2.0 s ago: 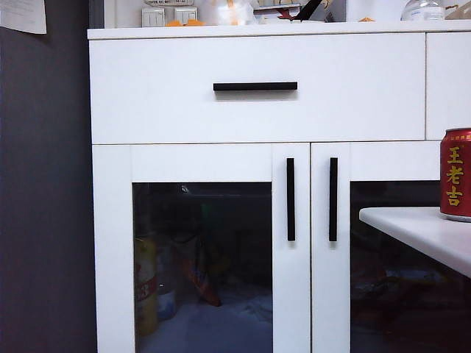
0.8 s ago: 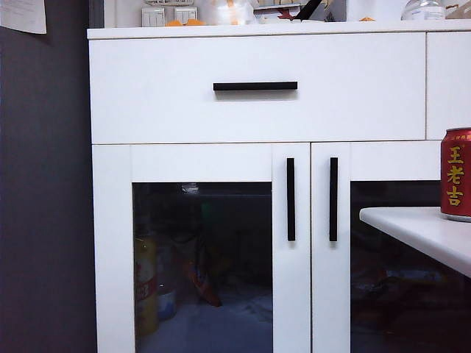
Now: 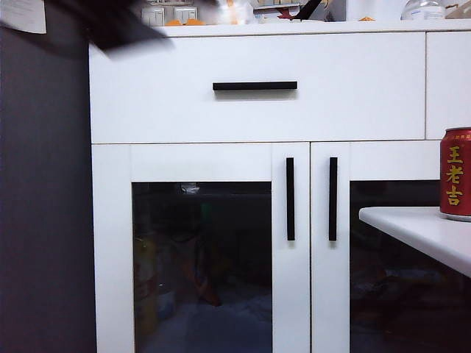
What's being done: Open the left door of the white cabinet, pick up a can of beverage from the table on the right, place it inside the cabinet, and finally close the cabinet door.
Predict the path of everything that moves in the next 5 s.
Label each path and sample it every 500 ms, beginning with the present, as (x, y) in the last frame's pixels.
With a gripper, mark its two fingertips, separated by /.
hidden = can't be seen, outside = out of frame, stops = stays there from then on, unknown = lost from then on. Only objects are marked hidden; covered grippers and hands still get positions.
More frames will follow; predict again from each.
robot's left gripper: (169, 38)/(214, 6) (243, 127)/(290, 110) (277, 157)/(322, 144) (278, 175)/(325, 166) (287, 179)/(333, 170) (280, 176)/(324, 167) (297, 173)/(299, 173) (300, 174)/(302, 173) (293, 175)/(310, 171) (291, 174)/(307, 171) (284, 181)/(303, 178)

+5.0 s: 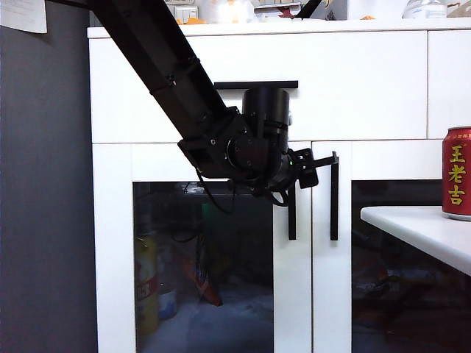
white cabinet door with glass panel: (202, 249) (202, 249) (202, 249) (202, 249) (202, 249) (205, 249) (201, 250) (195, 250) (192, 251) (201, 250) (204, 249)
robot's left gripper: (284, 181)/(303, 177) (295, 175)/(301, 174) (299, 175)/(302, 174) (299, 175)/(302, 174) (301, 176)/(305, 176) (305, 178)/(308, 177) (288, 177)/(292, 177) (257, 179)/(262, 178) (247, 171)/(251, 170) (246, 120)/(247, 120) (247, 111)/(248, 111)
robot's right gripper: outside outside outside outside outside outside outside outside (310, 91)/(346, 110) (305, 138)/(308, 140) (351, 12)/(356, 13)

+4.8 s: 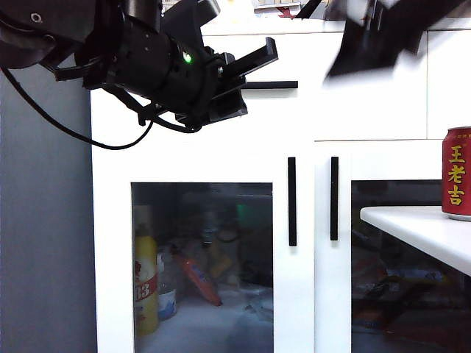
robot's left gripper: (247, 111)/(248, 110) (247, 112)/(248, 112) (241, 110)/(242, 110) (263, 130)/(266, 129) (265, 163)/(313, 147) (277, 183)/(325, 176) (280, 180)/(325, 171) (286, 181)/(330, 172) (283, 187)/(320, 180) (297, 182)/(300, 182) (298, 182)/(301, 182)
robot's right gripper: (318, 79)/(321, 80) outside outside outside outside outside outside outside outside outside outside

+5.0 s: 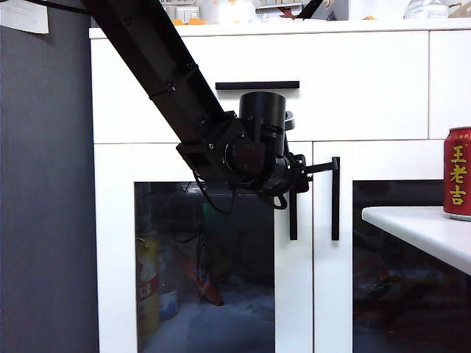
robot's left gripper: (298, 182)/(301, 182) (298, 182)/(301, 182) (298, 183)/(301, 183) (298, 182)/(302, 181) (299, 182)/(302, 182) (299, 182)/(302, 182) (300, 182)/(304, 181) (290, 184)/(294, 184) (278, 182)/(282, 181) (275, 181)/(278, 180) (258, 172)/(262, 172)
robot's right gripper: outside outside outside (377, 8)/(399, 8) (377, 8)/(398, 8) (374, 7)/(395, 8) (374, 7)/(395, 8) (350, 36)/(368, 37) (320, 117)/(320, 117) (294, 142)/(295, 142) (274, 132)/(275, 132)

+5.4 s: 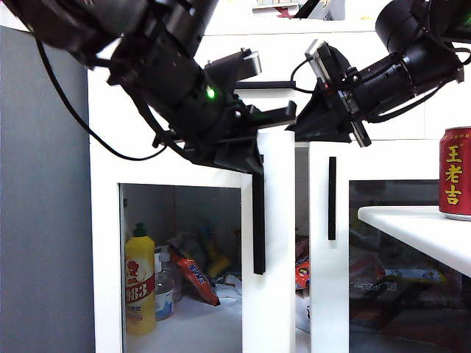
white cabinet door with glass panel: (194, 250) (193, 250) (182, 251) (130, 251) (60, 249) (56, 248) (48, 246) stops
robot's left gripper: (252, 163)/(255, 163) (243, 79)/(244, 78) outside outside outside outside outside outside outside outside outside
robot's right gripper: (274, 135)/(274, 135) (279, 148)/(279, 148) (252, 151)/(253, 152) (162, 131)/(163, 131) (73, 132)/(74, 133) (52, 134)/(53, 135) outside outside outside (451, 85)/outside (452, 135)/outside

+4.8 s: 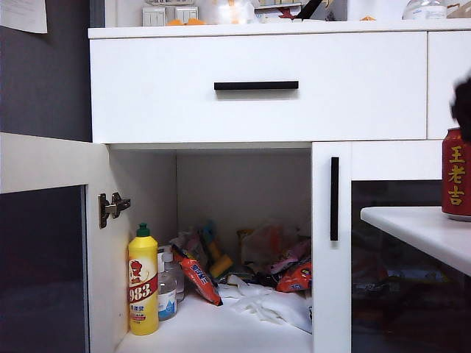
white cabinet door with glass panel: (45, 246) (45, 246) (45, 246) (45, 246) (45, 246) (45, 246) (45, 246) (45, 246) (45, 246) (37, 248) (27, 248)
red beverage can: (461, 174) (459, 175) (438, 148) (366, 50) (312, 147) (267, 204) (258, 202) (262, 222) (268, 231) (251, 224) (232, 222)
robot's left gripper: outside outside outside outside outside outside outside outside (78, 1)/outside (83, 22)/outside (76, 19)/outside
robot's right gripper: (454, 119)/outside (421, 148)/outside (432, 153)/outside (345, 21)/(381, 28) (274, 96)/(305, 101) (241, 177)/(270, 178) (228, 182)/(256, 183) (247, 218)/(273, 214) (244, 216)/(269, 212) (234, 208)/(260, 204) (212, 206)/(236, 203)

